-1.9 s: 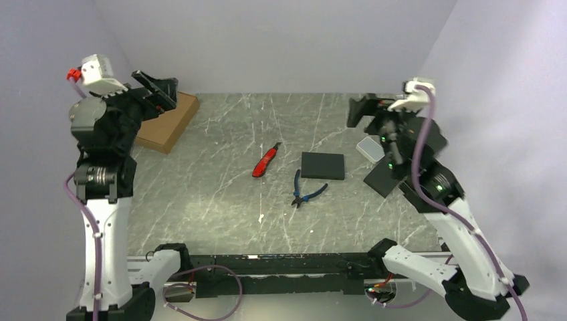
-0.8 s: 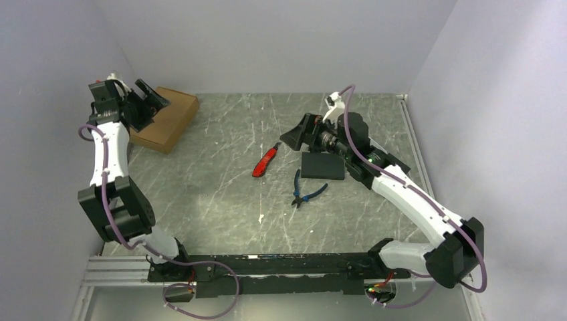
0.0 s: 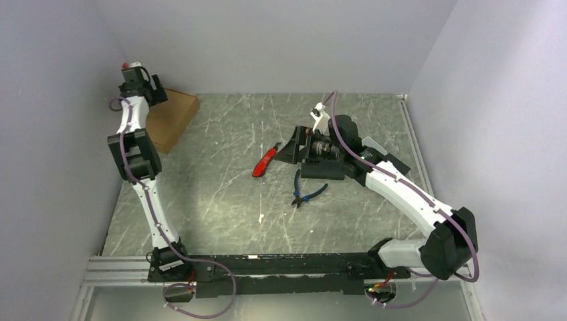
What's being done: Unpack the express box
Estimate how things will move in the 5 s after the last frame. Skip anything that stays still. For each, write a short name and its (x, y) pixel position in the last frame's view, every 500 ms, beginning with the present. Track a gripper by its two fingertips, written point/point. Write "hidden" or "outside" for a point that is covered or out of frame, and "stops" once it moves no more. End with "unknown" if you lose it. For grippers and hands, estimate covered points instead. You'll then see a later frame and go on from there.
brown cardboard box: (161, 120) (161, 120) (161, 120) (161, 120) (172, 124) (191, 132) (210, 140) (220, 141) (222, 141) stops
robot's left gripper: (142, 105)/(163, 98) (148, 94)/(167, 94) (147, 94)/(152, 95) (132, 99)/(137, 100) (137, 100)/(141, 100) (157, 112)/(161, 112) (183, 135)/(187, 134) (185, 139)/(198, 132) (179, 136)/(198, 126) (184, 162)/(201, 149) (199, 162)/(211, 150)
robot's right gripper: (275, 156)/(292, 157) (281, 160)/(300, 161) (280, 164)/(299, 166) (277, 162)/(296, 165) (275, 163)/(294, 165) (277, 160)/(295, 161) (275, 160)/(292, 162) (270, 159)/(289, 160) (259, 132)/(277, 137) (248, 146)/(264, 152) (238, 152)/(253, 156)

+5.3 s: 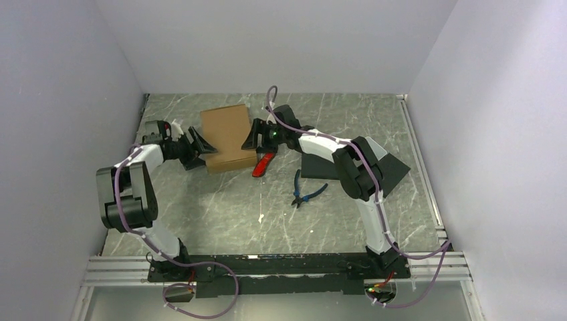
brown cardboard box: (229, 138) (229, 155) (229, 155) (227, 156) (222, 159) (223, 159) (230, 155) stops
robot's left gripper: (207, 162)/(218, 151) (208, 181)/(220, 165) (202, 180)/(212, 164) (211, 181)/(222, 167) (210, 181)/(223, 168) (211, 168)/(223, 155) (217, 161)/(228, 148) (205, 145)/(221, 136) (205, 156)/(220, 145) (216, 166)/(227, 154) (227, 169)/(235, 158)
robot's right gripper: (241, 148)/(255, 152) (244, 164)/(258, 165) (240, 156)/(257, 153) (248, 160)/(255, 159) (244, 165)/(251, 164) (241, 171)/(250, 170) (241, 177)/(254, 175) (246, 172)/(265, 168) (238, 154)/(255, 154) (227, 147)/(240, 148) (225, 154)/(239, 153)

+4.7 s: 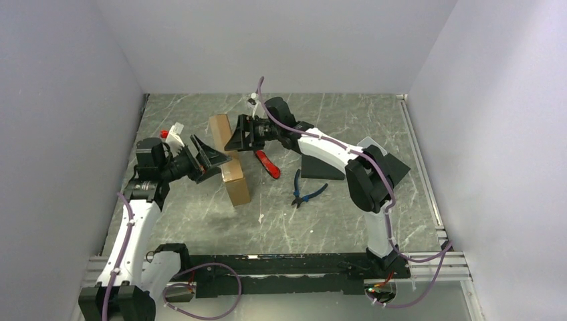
brown cardboard box: (229, 160) (229, 160) (229, 160) (230, 160) (231, 160) (228, 162) (224, 179) (220, 190) stops
robot's left gripper: (220, 169)/(230, 157) (222, 165)/(234, 155) (157, 142)/(184, 128) (131, 159)/(157, 140) (130, 164)/(155, 144) (132, 163)/(158, 144) (133, 163)/(158, 143) (142, 162)/(166, 144) (158, 161)/(182, 146) (171, 163)/(196, 150) (171, 156)/(197, 145)
robot's right gripper: (225, 149)/(237, 149) (230, 157)/(246, 154) (236, 153)/(259, 150) (209, 151)/(236, 143) (213, 162)/(236, 150) (218, 167)/(236, 155) (221, 181)/(231, 164) (232, 201)/(232, 179) (233, 202)/(235, 173) (234, 179)/(249, 149) (264, 125)/(291, 119)

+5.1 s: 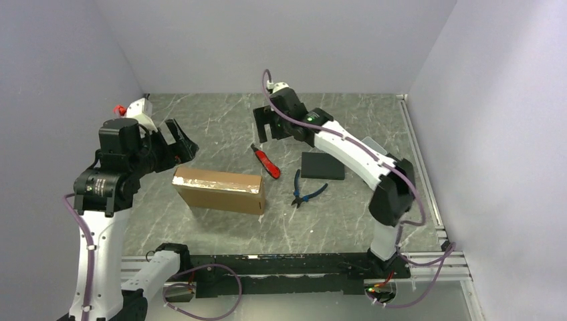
red utility knife: (267, 162) (267, 162) (267, 162) (270, 155) (280, 135) (289, 121) (295, 130) (298, 136) (288, 142) (278, 147) (275, 174)
robot's left gripper: (170, 155)/(197, 146) (184, 162)/(208, 154) (197, 165)/(218, 156) (197, 163)/(218, 156) (205, 149)/(224, 145) (235, 139)/(251, 143) (273, 147)/(296, 158) (280, 144)/(300, 152) (294, 146)/(297, 147) (271, 154)/(274, 156) (265, 188)/(267, 191)
robot's right gripper: (260, 134)/(286, 128) (256, 149)/(276, 143) (257, 161)/(273, 154) (263, 161)/(266, 160) (289, 117)/(295, 119) (287, 111)/(291, 114) (298, 129)/(300, 136) (298, 128)/(300, 136) (299, 128)/(303, 142) (313, 151)/(338, 145) (291, 177)/(299, 151)

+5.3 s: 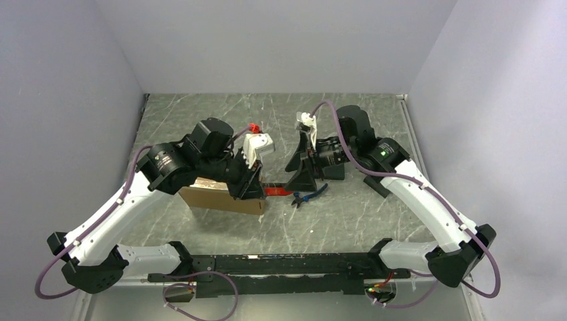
red utility knife: (273, 190) (275, 190) (275, 174) (270, 156) (265, 143) (267, 141) (242, 144) (215, 152) (206, 157) (213, 156) (225, 153)
robot's left gripper: (265, 192)/(266, 196) (268, 192)/(269, 195) (267, 164)/(278, 182) (239, 137)/(257, 148) (264, 124)/(275, 129) (278, 124)/(281, 125) (256, 128)/(260, 130) (220, 136)/(225, 137) (213, 141)/(218, 141) (218, 138)/(223, 139) (230, 138)/(236, 139)
robot's right gripper: (284, 188)/(285, 170) (281, 194)/(279, 184) (281, 187)/(281, 184) (273, 156)/(272, 154) (267, 144)/(267, 143) (268, 143)/(267, 141) (280, 147)/(291, 134) (283, 189)/(300, 173) (266, 209)/(274, 182) (259, 207)/(266, 179) (254, 205)/(262, 179)

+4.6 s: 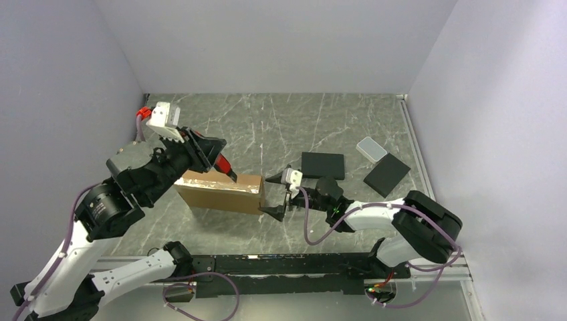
brown cardboard box: (219, 191) (219, 191) (222, 183) (225, 175) stops
red utility knife: (215, 156) (228, 153) (245, 157) (262, 161) hidden hidden hidden hidden hidden hidden hidden
robot's left gripper: (220, 139)/(225, 139) (236, 136)/(241, 137) (269, 143)/(273, 146) (267, 133)/(272, 137) (270, 133)/(275, 137) (269, 137)/(274, 140) (269, 141)/(274, 144) (266, 143)/(271, 146) (265, 147)/(270, 150) (260, 150)/(265, 153) (258, 157)/(263, 160)
robot's right gripper: (258, 208)/(264, 180) (254, 205)/(261, 179) (249, 200)/(257, 176) (252, 182)/(262, 167) stops

